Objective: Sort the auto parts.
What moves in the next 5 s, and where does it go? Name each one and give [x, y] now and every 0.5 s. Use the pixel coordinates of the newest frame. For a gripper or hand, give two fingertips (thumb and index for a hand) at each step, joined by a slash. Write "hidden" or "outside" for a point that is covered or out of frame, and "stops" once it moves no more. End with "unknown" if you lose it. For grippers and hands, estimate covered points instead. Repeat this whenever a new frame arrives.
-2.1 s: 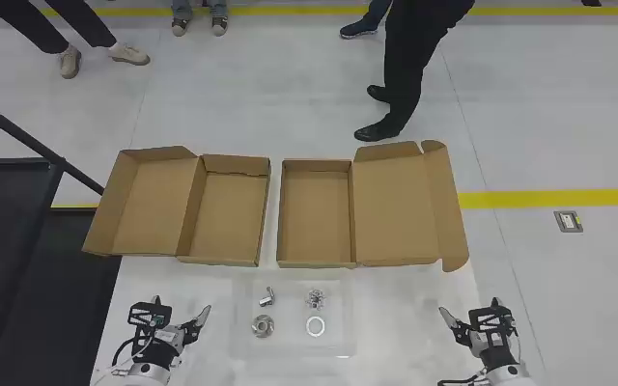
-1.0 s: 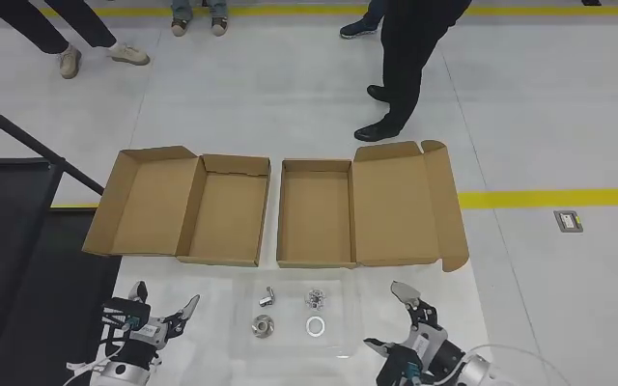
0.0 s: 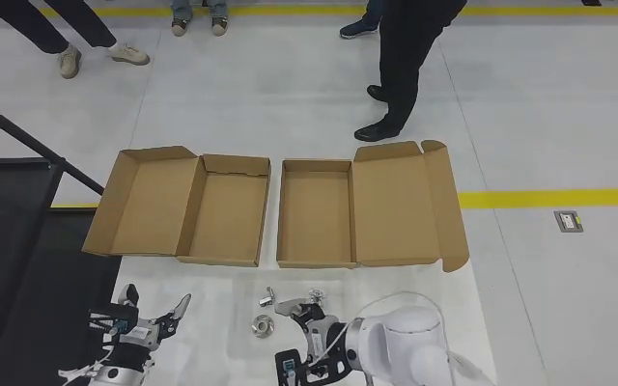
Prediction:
silver cylindrical hub: [315, 299] [315, 299] [315, 299] [315, 299] [315, 299] [306, 292] [291, 280] [299, 234] [307, 188] [310, 193] [307, 201]
bystander's hand: outside outside outside outside [390, 17]/[393, 27] [393, 24]/[397, 33] [398, 35]/[403, 42] outside outside outside outside
robot's right gripper: [293, 375]/[283, 298] [290, 377]/[280, 299] [297, 340]/[307, 277] [306, 331]/[320, 274] [309, 316]/[319, 282] [292, 303]/[298, 278] [287, 295]/[293, 267] [282, 243]/[295, 220] [300, 192]/[316, 178] [305, 196]/[320, 182] [302, 204]/[317, 191]

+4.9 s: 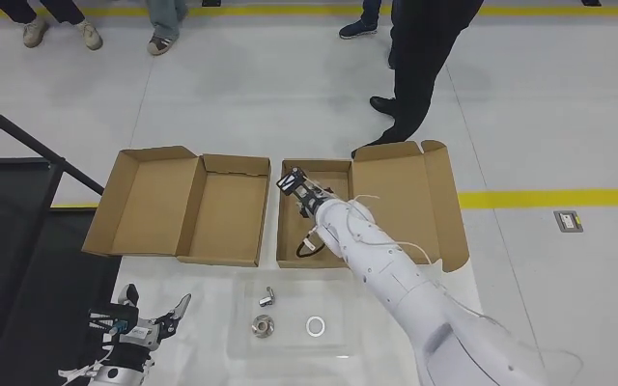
silver cylindrical hub: [306, 199] [312, 210] [311, 213] hidden hidden [311, 213] stops
robot's right gripper: [301, 201]/[316, 188] [306, 214]/[321, 202] [296, 224]/[334, 195] [274, 226]/[307, 188] [254, 230]/[285, 185] [263, 304]/[273, 238] [277, 333]/[277, 265] [291, 341]/[293, 278] [306, 344]/[309, 296] [311, 346]/[314, 305] [313, 343]/[316, 310]

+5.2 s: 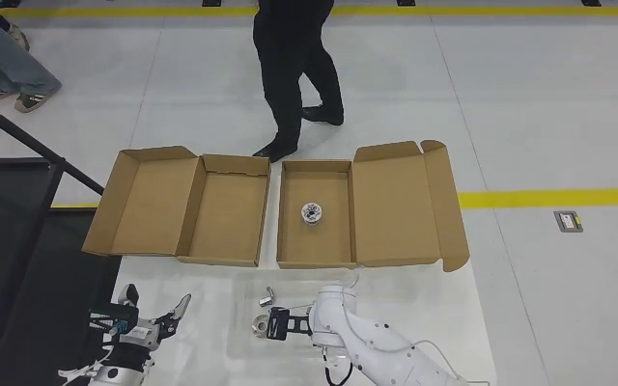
flat metal ring: hidden hidden hidden [292, 276] [311, 238] [320, 231] [325, 234] stops
robot's left gripper: [131, 285]/[196, 298] [131, 285]/[196, 298] [131, 285]/[196, 298] [131, 285]/[196, 298] [131, 285]/[196, 298] [131, 285]/[196, 298] [131, 285]/[196, 298] [131, 285]/[196, 298] [131, 285]/[196, 298] [131, 285]/[196, 298] [141, 276]/[206, 298]
robot's right gripper: [314, 340]/[317, 310] [314, 336]/[317, 309] [295, 311]/[298, 291] [287, 286]/[291, 265] [307, 233]/[320, 221] [322, 238]/[334, 228] [317, 242]/[336, 227] [301, 233]/[320, 214] [282, 273]/[299, 235] [290, 315]/[306, 251] [281, 324]/[295, 254]

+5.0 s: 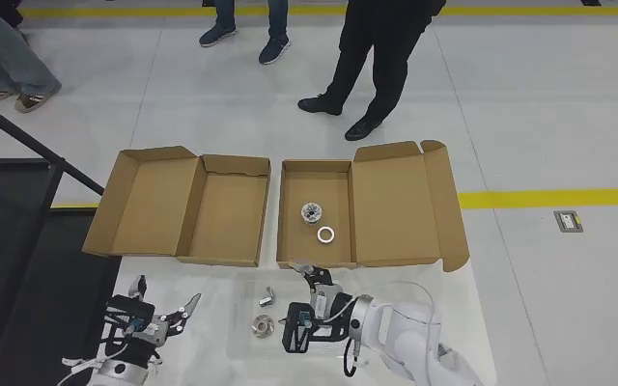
small metal elbow fitting: [267, 297] [267, 297] [267, 297] [267, 297] [267, 297] [267, 297] [267, 297] [267, 297] [267, 297] [270, 298] [261, 281]
robot's left gripper: [141, 276]/[206, 298] [192, 260]/[233, 317] [211, 255]/[243, 315] [232, 275]/[254, 339] [254, 284]/[272, 346] [253, 285]/[272, 345] [264, 288]/[275, 320] [264, 290]/[272, 314] [264, 295]/[271, 315] [269, 303]/[270, 305] [272, 298]/[272, 300]
robot's right gripper: [281, 324]/[295, 254] [318, 326]/[340, 258] [337, 336]/[359, 268] stops

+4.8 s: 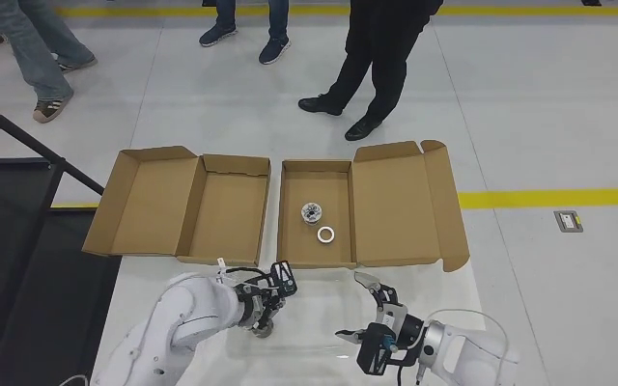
small metal elbow fitting: [276, 299] [238, 254] [238, 254] [220, 221] [231, 215] [233, 222] stops
robot's left gripper: [277, 305]/[277, 307] [243, 262]/[244, 263] [242, 261]/[243, 263] [222, 226]/[223, 227] [231, 219]/[232, 220] [230, 219]/[235, 224] [226, 208]/[243, 223] [237, 210]/[254, 242] [255, 248]/[258, 308] [253, 250]/[255, 313] [269, 279]/[254, 337]

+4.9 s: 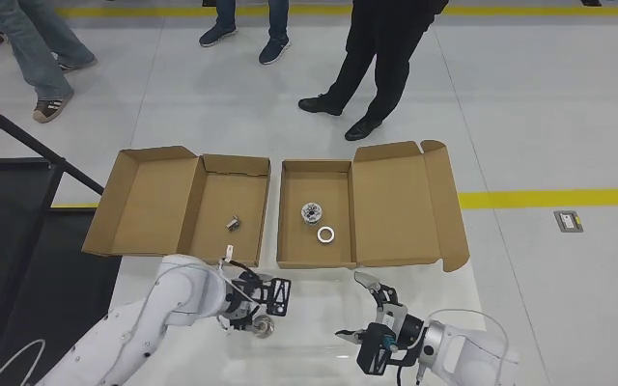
round metal impeller: [263, 326] [263, 326] [263, 326] [263, 326] [263, 326] [263, 326] [264, 321] [257, 306] [237, 281] [216, 257] [202, 238]
robot's left gripper: [268, 273]/[255, 336] [271, 298]/[257, 339] [266, 310]/[255, 340] [269, 314]/[258, 342] [268, 314]/[260, 340] [267, 320]/[261, 338] [265, 314]/[262, 324] [270, 298]/[268, 310] [231, 256]/[232, 268] [223, 250]/[226, 261] [202, 229]/[207, 237]

